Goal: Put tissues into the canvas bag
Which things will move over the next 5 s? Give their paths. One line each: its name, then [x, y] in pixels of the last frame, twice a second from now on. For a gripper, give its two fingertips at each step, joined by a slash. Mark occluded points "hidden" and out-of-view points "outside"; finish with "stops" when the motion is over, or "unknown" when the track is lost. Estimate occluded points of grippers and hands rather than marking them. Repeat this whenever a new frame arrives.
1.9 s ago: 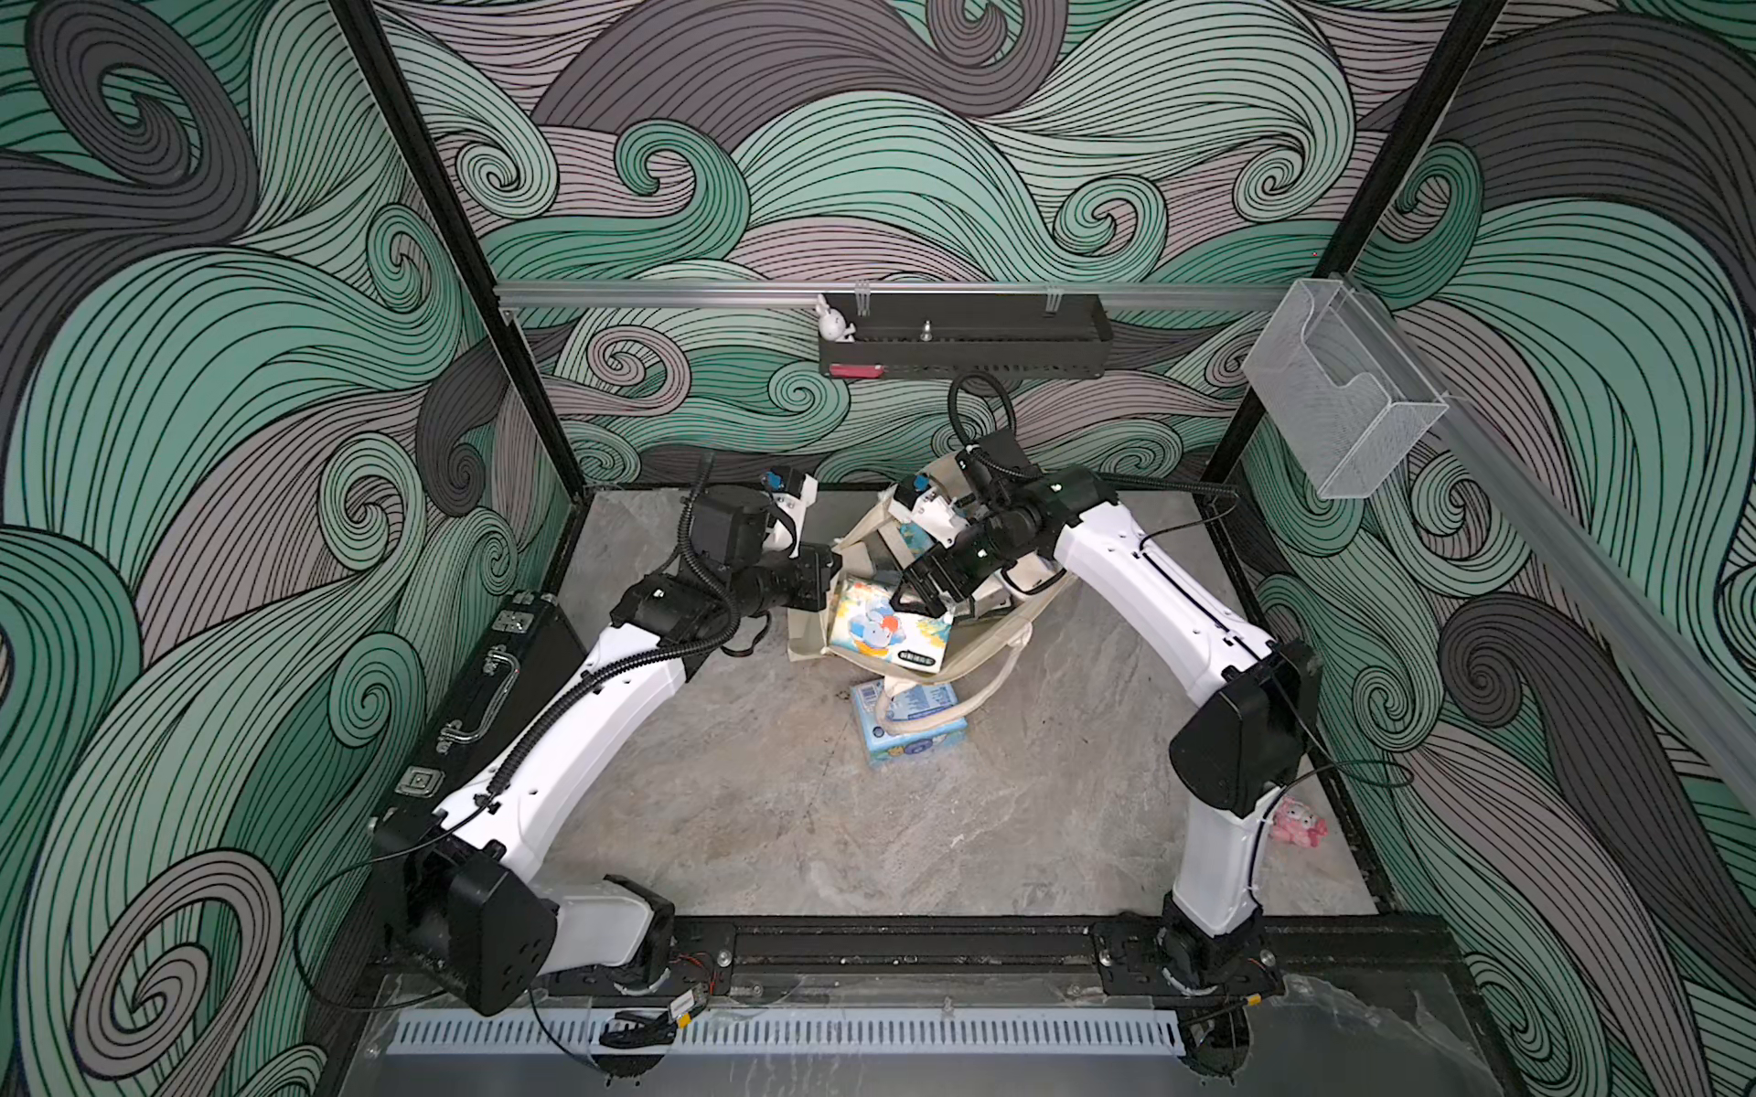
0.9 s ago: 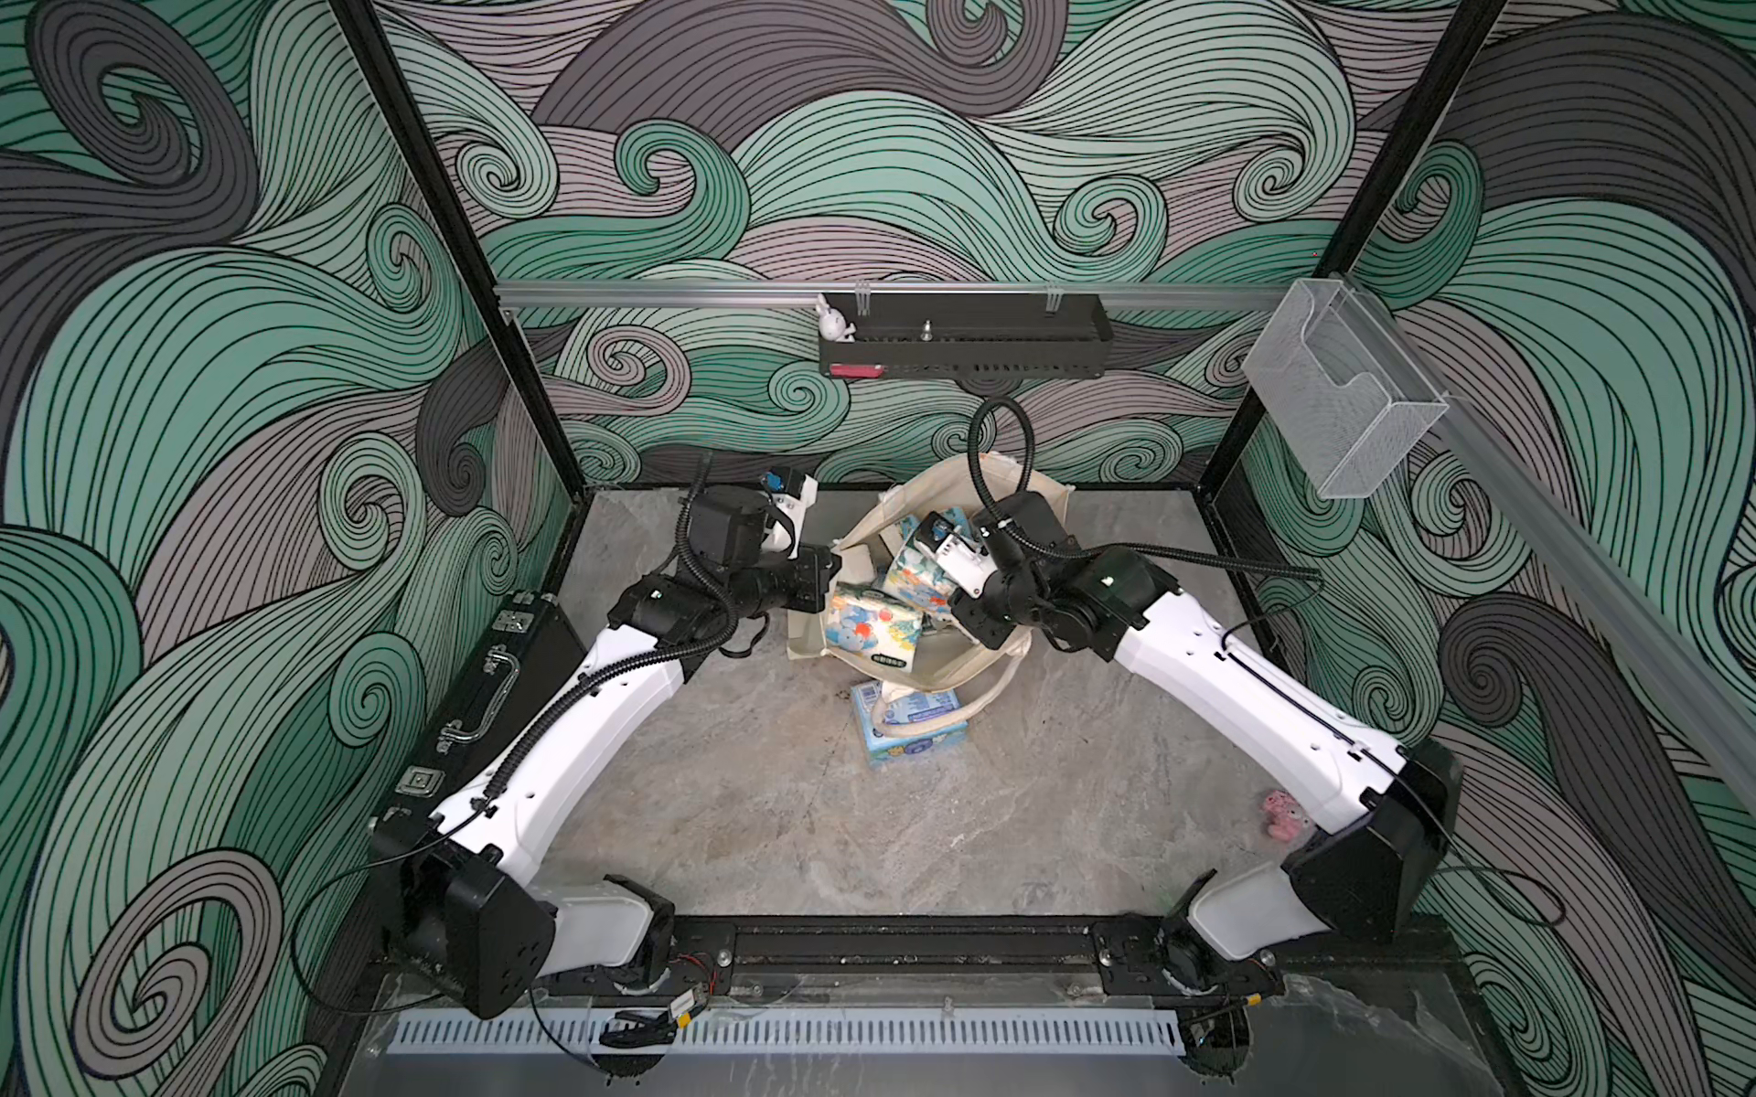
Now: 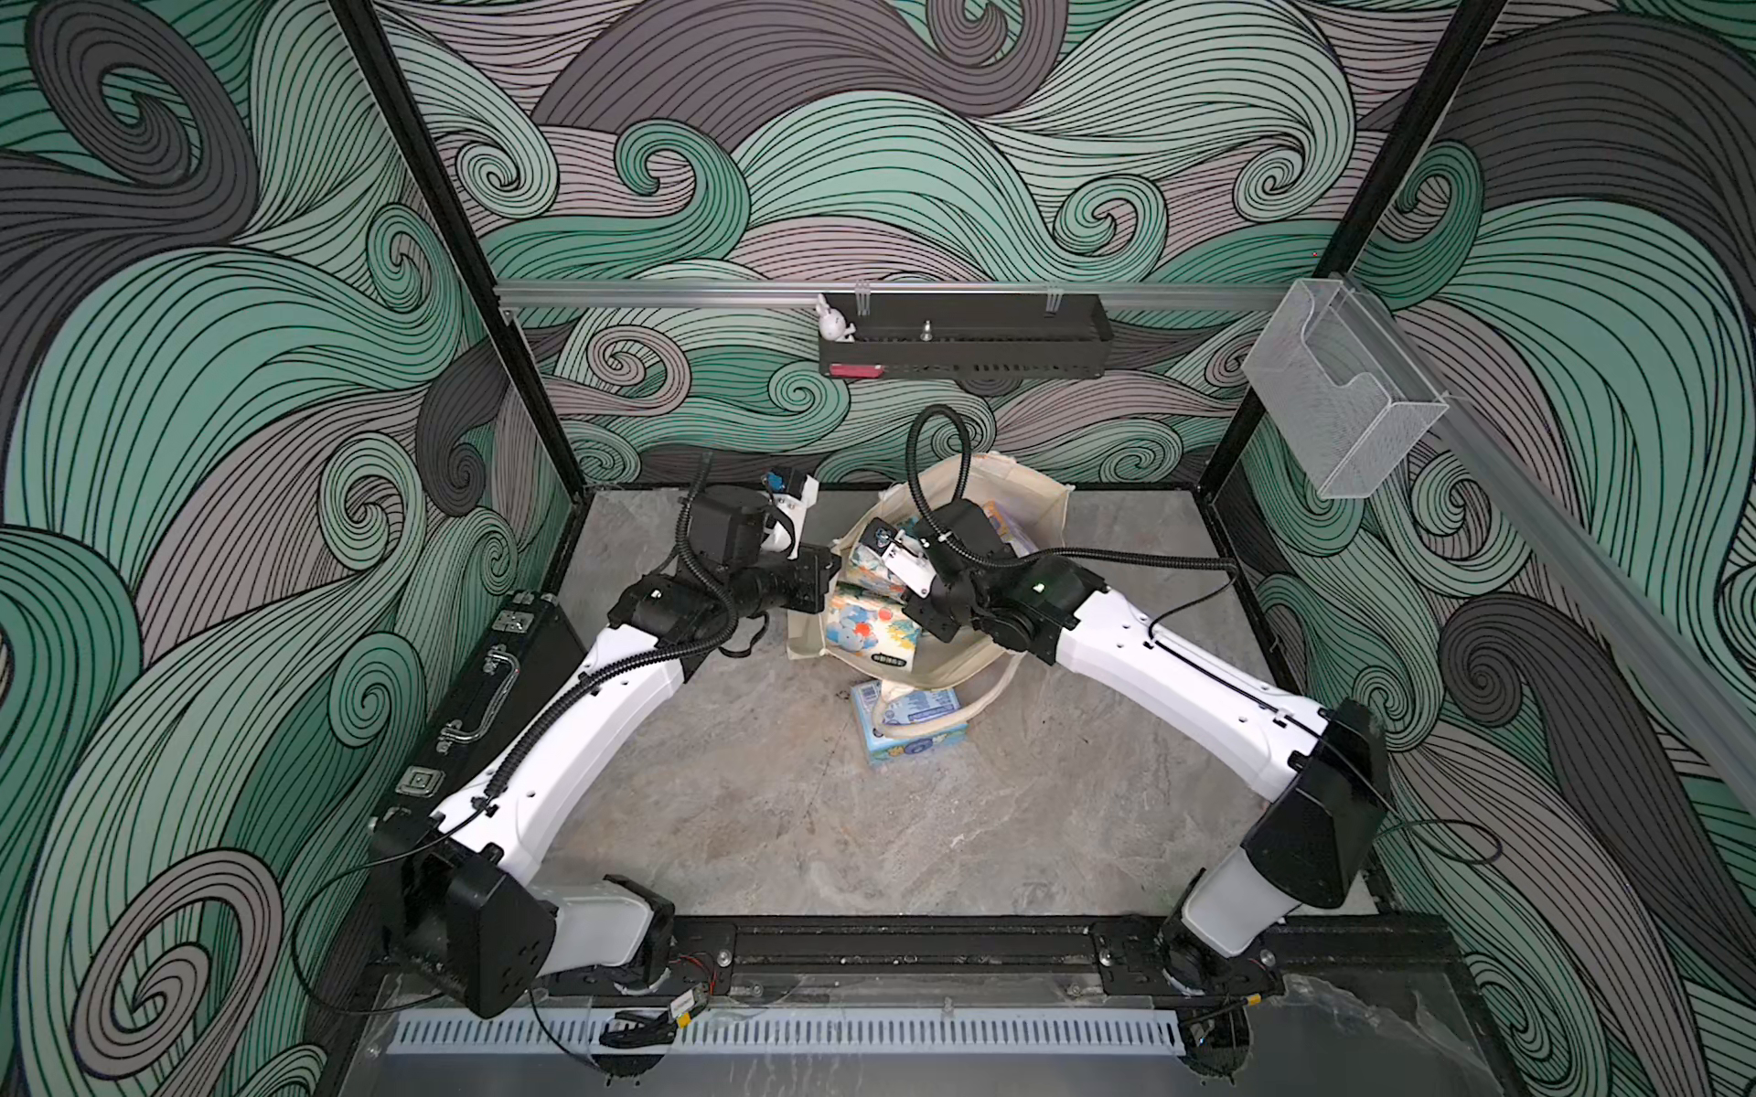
purple and white tissue pack: [1007, 527] [993, 527] [984, 528] [984, 538] [982, 548] [987, 549] [1019, 568] stops
robot's left gripper: [838, 562]/[840, 563] [832, 558]/[834, 559] [828, 566]/[830, 566] [828, 563]/[830, 563] [820, 555]/[822, 555] [820, 548]/[822, 548] [826, 504]/[828, 504] [786, 489]/[824, 474] [761, 621]/[792, 607] [779, 745]/[805, 723] [818, 699]/[842, 679]
robot's right gripper: [911, 589]/[926, 568] [876, 576]/[890, 558] [838, 599]/[864, 570] [916, 574]/[967, 533] [1013, 585]/[1062, 574] [1036, 579]/[1040, 578] [1059, 583]/[1064, 583] [1061, 571]/[1105, 566] [1070, 671]/[1106, 664] [1006, 770]/[1034, 779] [970, 705]/[999, 723]

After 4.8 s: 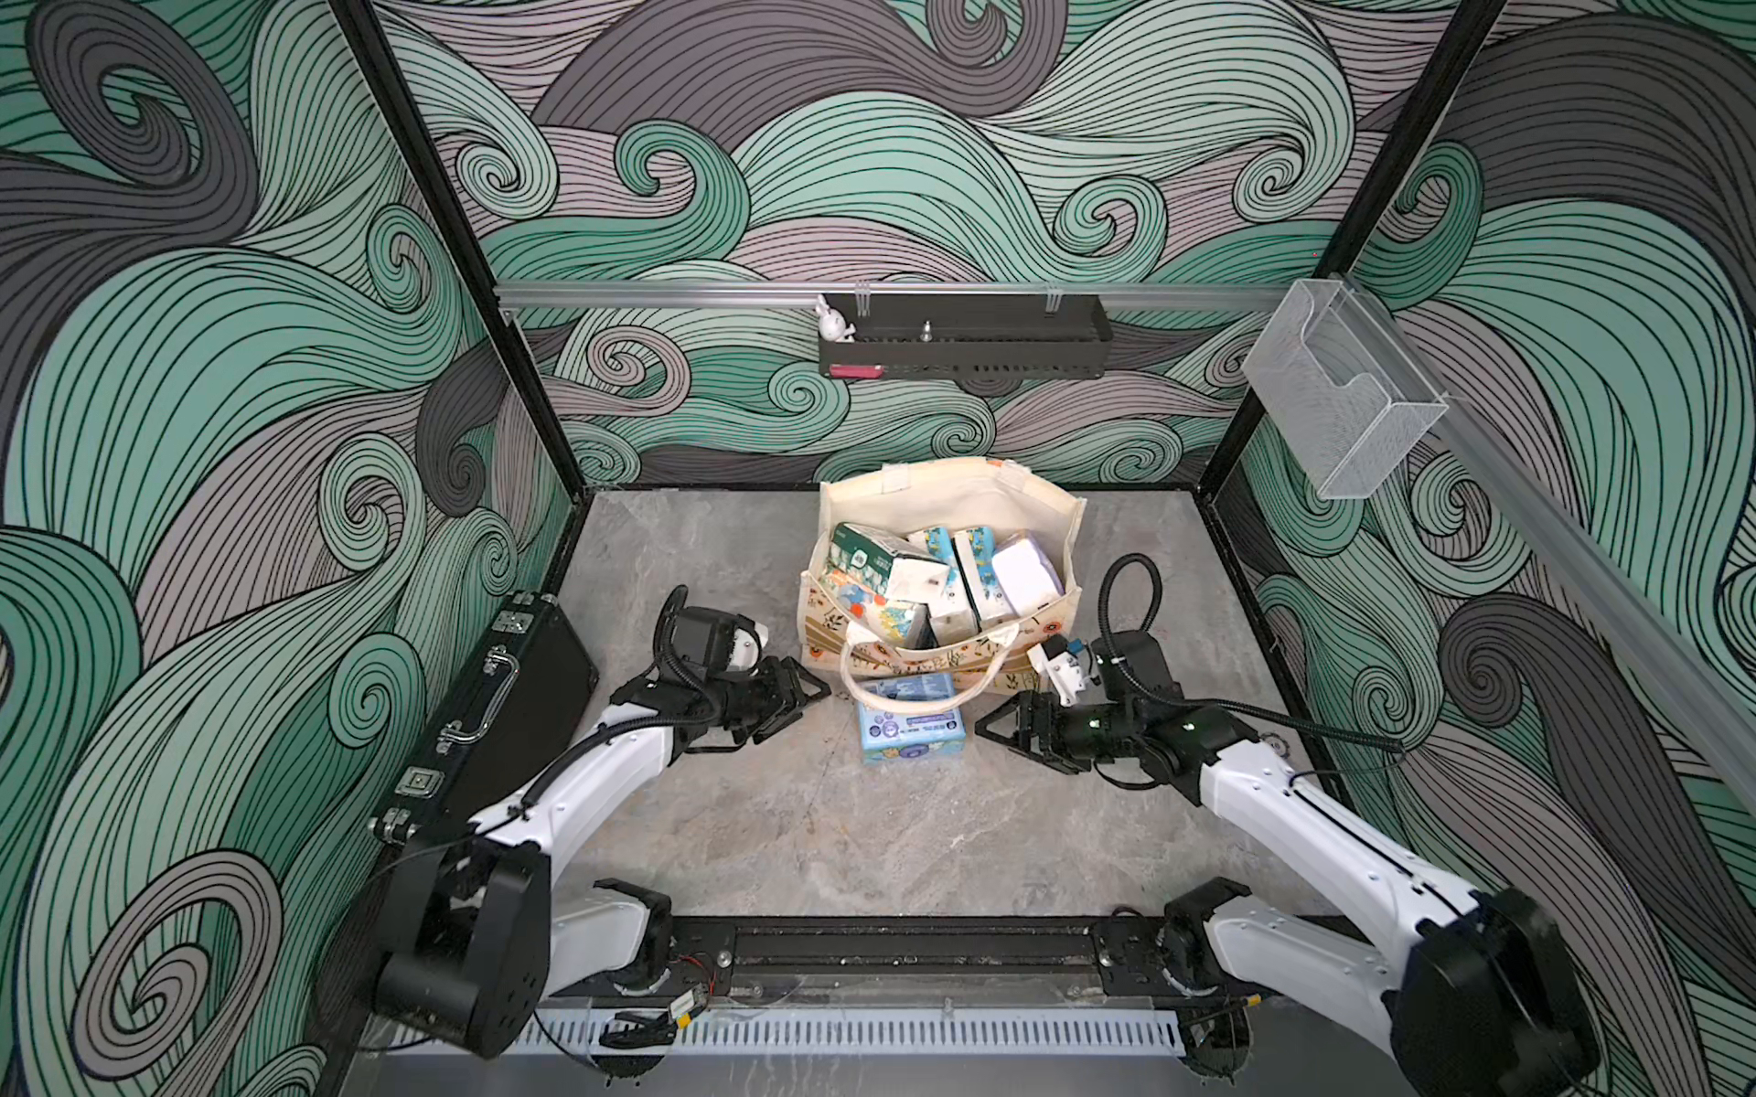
blue tissue pack: [908, 716] [908, 716] [908, 716] [908, 716] [908, 716] [908, 716] [908, 716] [908, 716] [908, 716] [903, 752] [905, 760]
purple and white tissue pack: [1026, 573] [1023, 552] stops
robot's left gripper: [803, 712]/[829, 691] [822, 704]/[847, 686] [833, 739]/[857, 725] [828, 676]/[849, 666] [829, 645]/[850, 634] [829, 695]/[850, 682] [835, 719]/[855, 706] [851, 728]/[868, 717] [862, 734]/[873, 727] [850, 762]/[862, 756] [846, 768]/[860, 762]
robot's right gripper: [977, 728]/[1007, 744] [956, 684]/[981, 705] [955, 728]/[977, 749] [987, 753]/[1014, 767] [990, 772]/[1019, 785] [973, 755]/[1006, 766] [963, 732]/[986, 743] [968, 717]/[982, 725] [947, 724]/[959, 731] [941, 778]/[953, 782] [978, 768]/[1008, 778]

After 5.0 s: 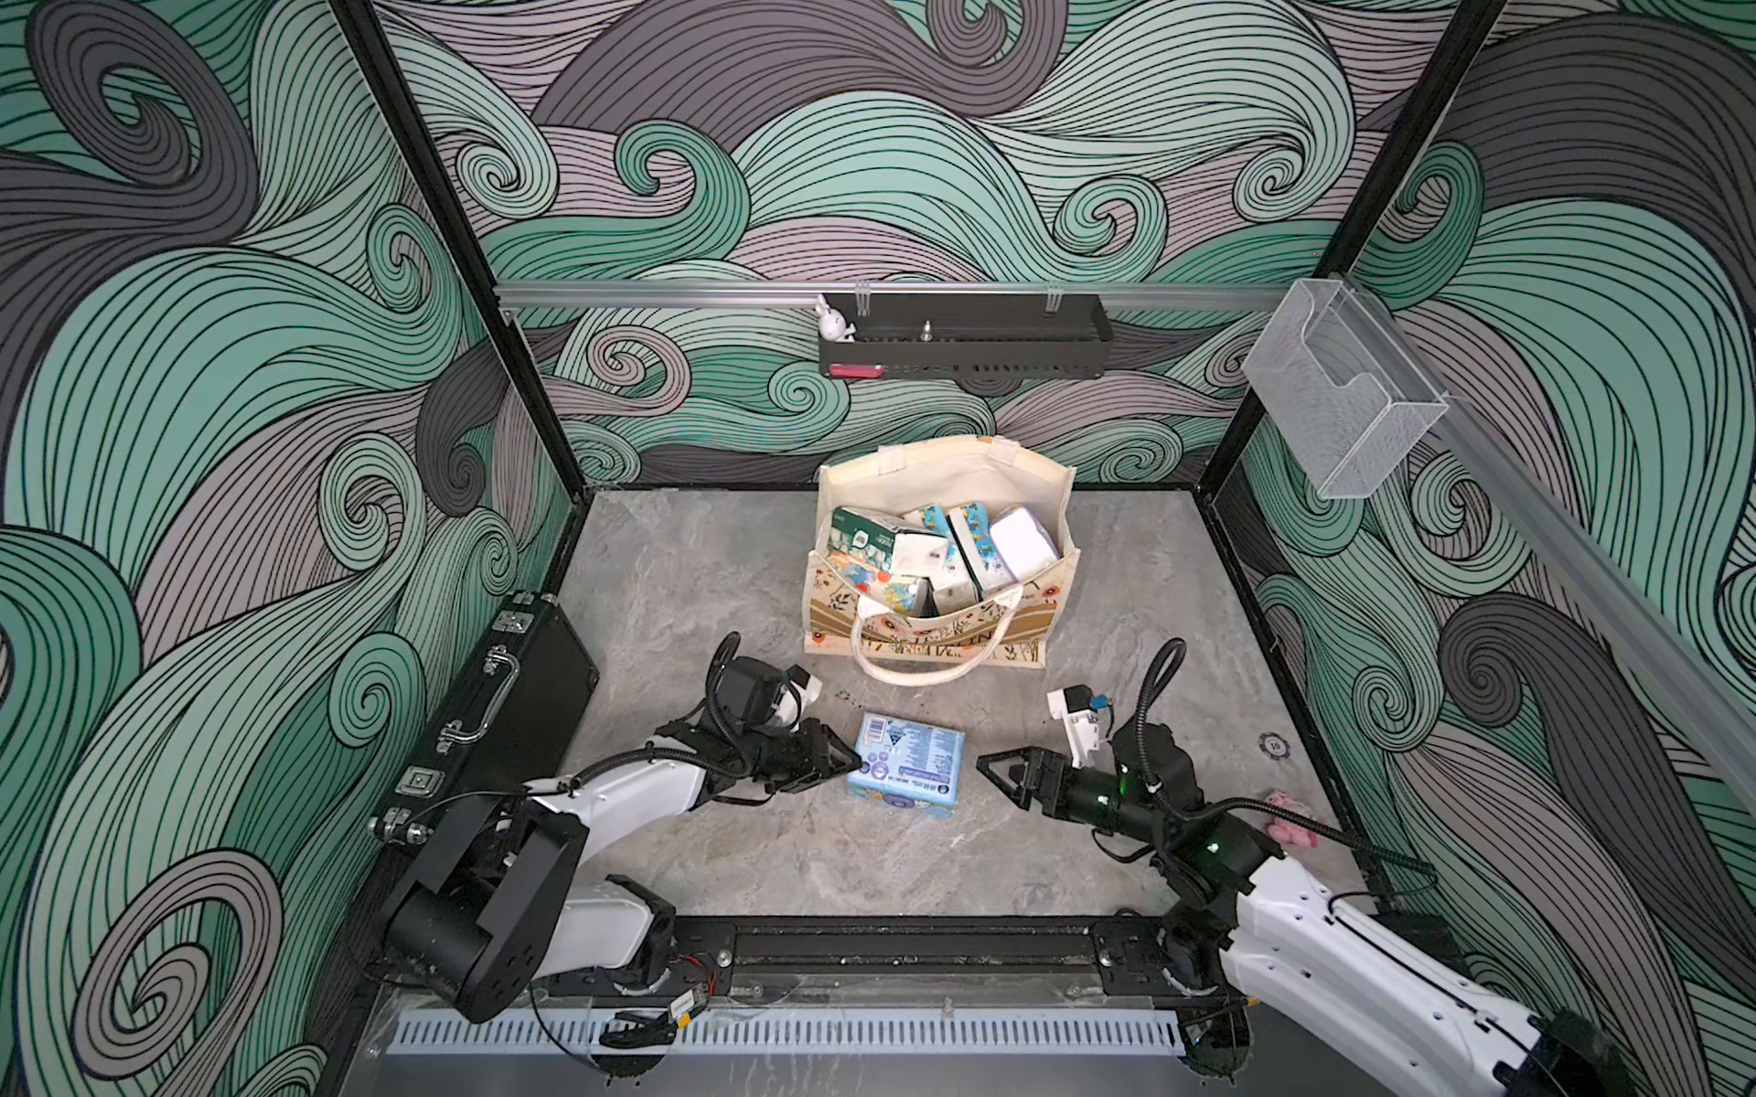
beige canvas bag: [941, 551] [941, 551] [941, 551] [941, 551] [941, 551] [941, 551] [941, 551] [941, 551] [941, 552] [943, 561] [949, 587]
blue tissue pack: [905, 760] [905, 760] [900, 762] [900, 762] [900, 760] [917, 751] [981, 696] [1041, 619] [1042, 610] [1038, 588] [1026, 544]
multicolored tissue pack: [875, 587] [875, 587] [875, 587] [875, 587] [875, 587] [875, 587] [875, 587] [875, 587] [875, 587] [876, 600] [878, 636]
green and white tissue pack: [861, 540] [861, 540] [861, 540] [861, 540] [861, 540] [861, 540] [861, 540] [861, 540] [861, 541] [866, 553] [881, 581]
purple and white tissue pack: [1023, 543] [1023, 543] [1023, 543] [1023, 543] [1023, 543] [1023, 543] [1023, 543] [1023, 543] [1023, 543] [1026, 558] [1037, 601]
robot's left gripper: [845, 769]/[860, 763] [852, 763]/[860, 759] [850, 768]/[856, 766] [849, 768]/[856, 766] [849, 769]/[855, 767] [827, 772]/[856, 762] [801, 644]/[834, 644] [787, 504]/[828, 505] [815, 478]/[838, 478] [833, 503]/[835, 503] [842, 547]/[843, 547]
robot's right gripper: [977, 764]/[1007, 773] [962, 788]/[998, 804] [942, 770]/[975, 791] [915, 748]/[938, 771] [905, 753]/[918, 773] [913, 757]/[921, 769] [1034, 702]/[1044, 683] [1037, 615]/[1061, 599] [1039, 615]/[1065, 599] [1030, 595]/[1059, 582] [1018, 559]/[1049, 538]

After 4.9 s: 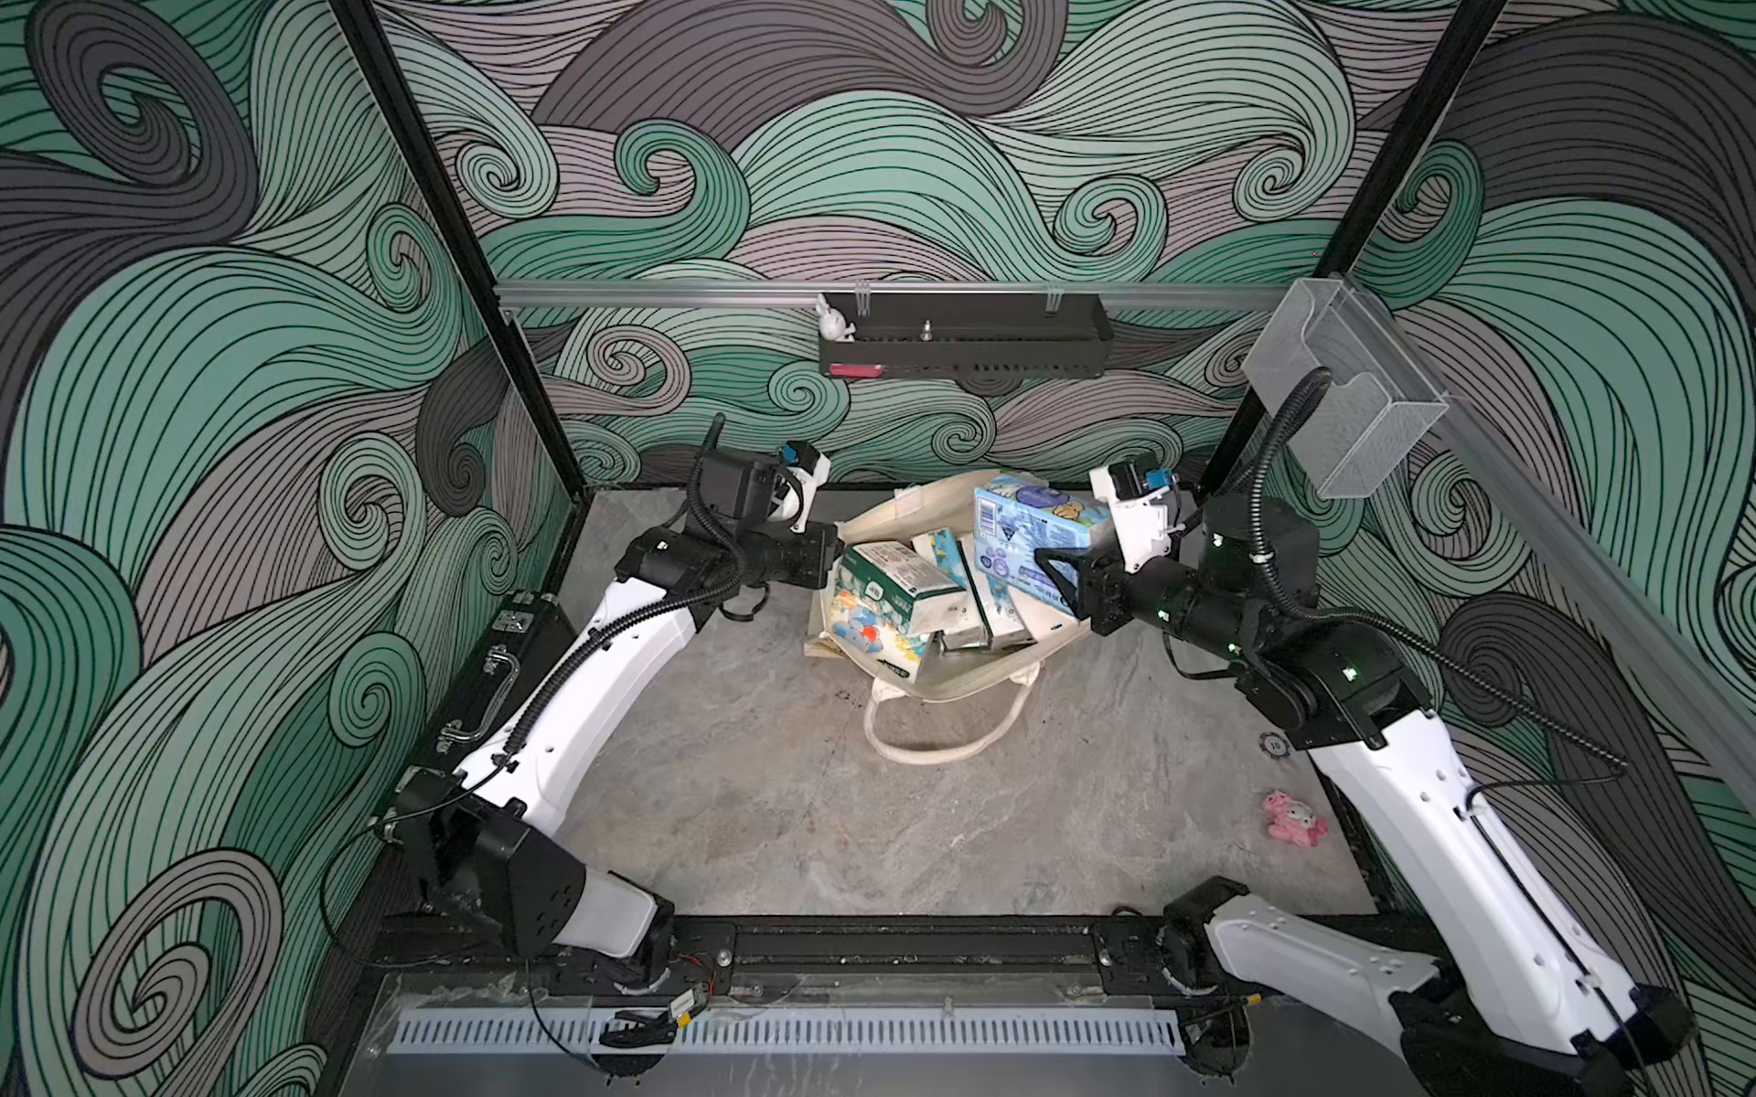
blue tissue pack: [1040, 543] [987, 545] [953, 579] [951, 591] [972, 539] [978, 564] [962, 589] [954, 604] [959, 585] [955, 576] [954, 602]
purple and white tissue pack: [1037, 601] hidden hidden hidden hidden [1034, 567] [1032, 565] hidden [1030, 588] [1027, 574] [1028, 599]
robot's left gripper: [840, 547]/[841, 547] [842, 547]/[843, 547] [842, 547]/[843, 547] [841, 548]/[842, 548] [842, 548]/[843, 548] [841, 548]/[843, 548] [842, 548]/[843, 548] [842, 548]/[843, 548] [845, 544]/[846, 544] [822, 507]/[848, 502] [786, 549]/[821, 544]
robot's right gripper: [1035, 555]/[1066, 539] [992, 577]/[1021, 552] [961, 595]/[990, 572] [959, 601]/[986, 582] [975, 558]/[998, 526] [963, 599]/[982, 539] [962, 649]/[1008, 571] [938, 605]/[945, 600] [961, 568]/[975, 561] [1039, 550]/[1075, 540] [976, 569]/[978, 568]

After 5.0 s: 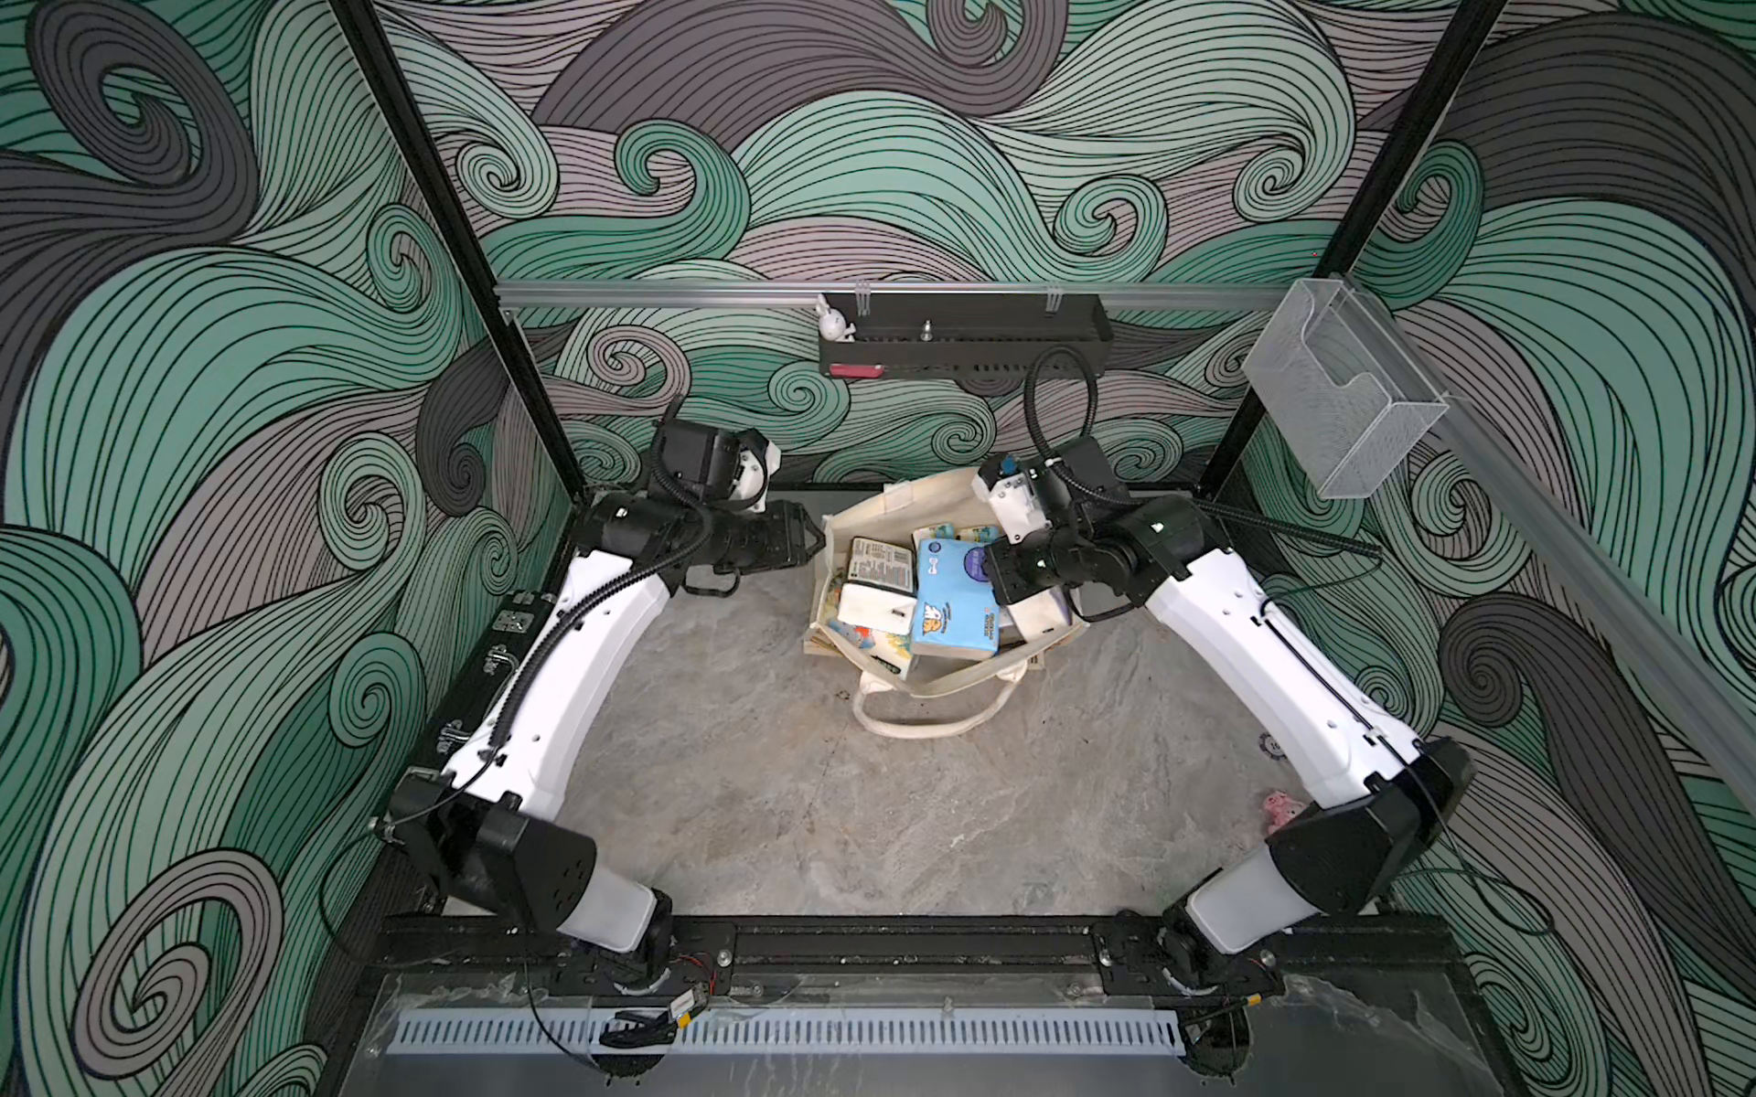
beige canvas bag: [949, 584] [936, 657] [936, 648] [940, 639] [948, 628] [952, 601] [931, 579] [916, 572] stops
blue tissue pack: [955, 595] [950, 681] [952, 670] [953, 662] [959, 654] [965, 633] [949, 574] [935, 564] [922, 562] [922, 580] [922, 587]
multicolored tissue pack: [873, 644] [868, 697] [870, 687] [871, 679] [877, 671] [882, 654] [869, 608] [856, 596] [842, 590] [842, 607] [842, 612]
green and white tissue pack: [878, 587] [870, 640] [873, 630] [874, 623] [880, 614] [881, 598] [871, 576] [860, 563] [848, 551] [846, 565] [845, 568]
purple and white tissue pack: [1029, 595] [1022, 637] [1027, 630] [1030, 625] [1036, 621] [1035, 607] [1016, 556] [1004, 555] [993, 562] stops
robot's left gripper: [789, 546]/[824, 540] [778, 611]/[811, 606] [810, 717]/[841, 715] [816, 717]/[851, 713] [839, 692]/[842, 692] [843, 662]/[846, 661] [836, 598]/[838, 597] [815, 578]/[817, 576] [782, 503]/[819, 485] [815, 640]/[816, 640] [866, 763]/[868, 763]
robot's right gripper: [983, 570]/[985, 569] [933, 565]/[935, 564] [941, 553]/[943, 552] [943, 551]/[944, 550] [944, 552]/[946, 551] [993, 575]/[1041, 563] [1047, 624]/[1098, 617] [1024, 581]/[1076, 576] [993, 613]/[1036, 612] [1000, 564]/[1041, 561] [949, 460]/[951, 459]

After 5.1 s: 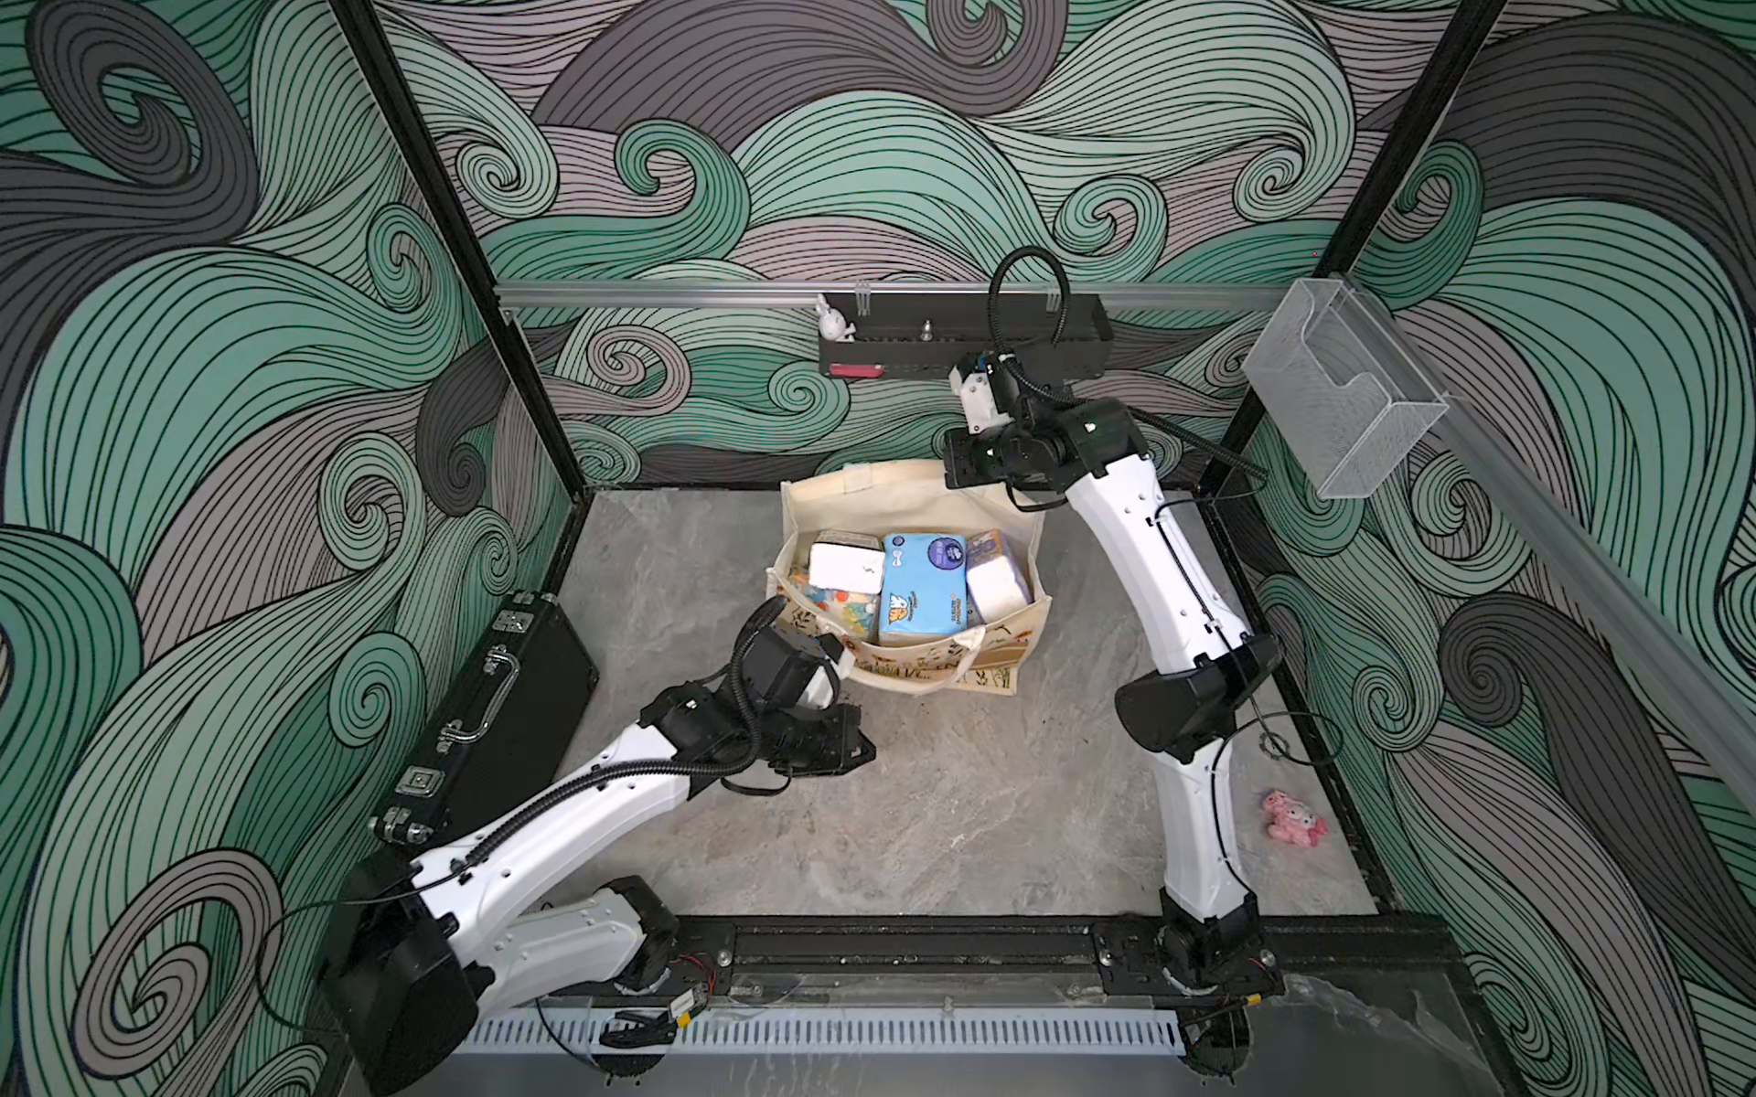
beige canvas bag: [908, 576] [908, 571] [910, 570] [901, 575] [895, 572] [890, 572] [882, 573] [870, 573] stops
blue tissue pack: [922, 587] [922, 573] [922, 570] [912, 562] [906, 553] [903, 555] [892, 555] [875, 552] [861, 554] stops
multicolored tissue pack: [842, 612] [845, 596] [847, 588] [838, 566] hidden hidden hidden hidden hidden hidden hidden
green and white tissue pack: [845, 568] [847, 554] [850, 547] [842, 527] [838, 515] [845, 499] [850, 491] [854, 487] [844, 485] stops
purple and white tissue pack: [996, 573] [996, 569] [994, 581] [969, 592] [956, 595] [923, 605] [897, 605] [873, 598] stops
robot's left gripper: [872, 754]/[874, 754] [877, 717]/[879, 717] [871, 692]/[873, 692] [842, 653]/[844, 653] [848, 647]/[850, 647] [844, 615]/[846, 615] [856, 594]/[857, 593] [857, 542]/[858, 541] [823, 463]/[824, 462] [741, 510]/[779, 494] [709, 636]/[766, 613]
robot's right gripper: [950, 460]/[952, 460] [1011, 447]/[1013, 447] [993, 514]/[997, 514] [983, 535]/[987, 537] [934, 512]/[937, 514] [912, 536]/[915, 537] [928, 539]/[932, 540] [938, 545]/[943, 545] [948, 542]/[955, 543] [951, 542]/[978, 548] [1014, 588]/[1070, 591]

